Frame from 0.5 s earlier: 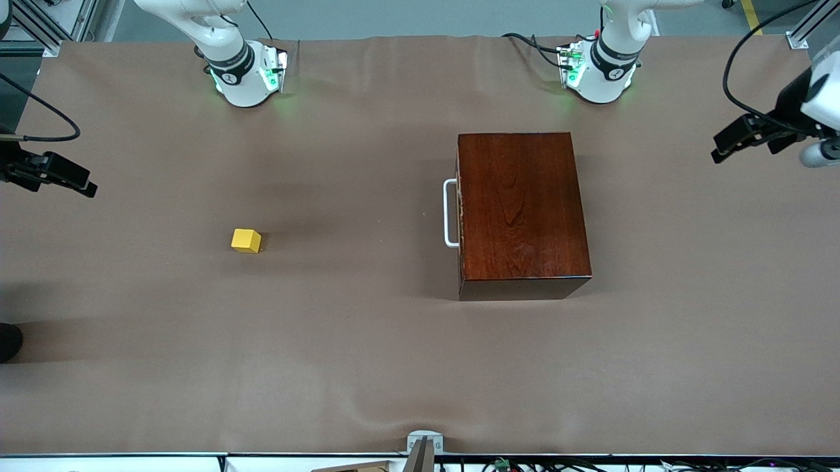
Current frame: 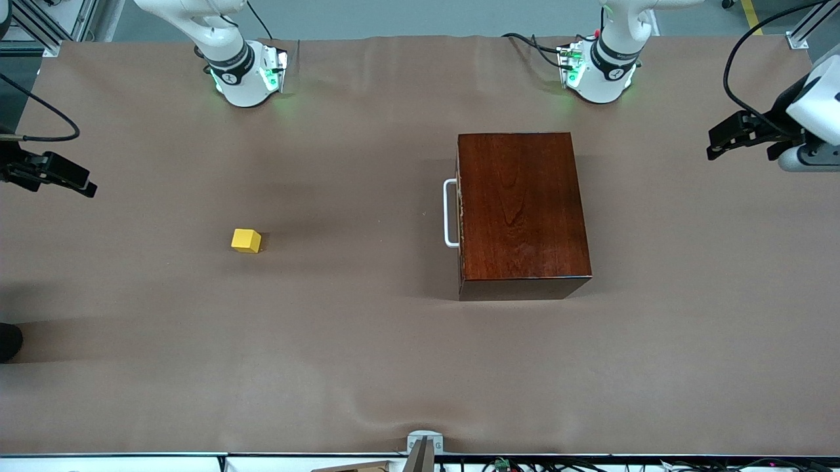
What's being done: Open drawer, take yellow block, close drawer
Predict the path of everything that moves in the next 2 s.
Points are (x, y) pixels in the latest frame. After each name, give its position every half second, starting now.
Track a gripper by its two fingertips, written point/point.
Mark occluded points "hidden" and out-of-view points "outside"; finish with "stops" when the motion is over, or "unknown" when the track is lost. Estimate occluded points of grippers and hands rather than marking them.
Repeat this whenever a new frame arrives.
robot's left gripper: (711, 156)/(767, 156) (702, 154)/(758, 160) (703, 161)/(758, 166) (704, 171)/(760, 173) (703, 176)/(758, 178)

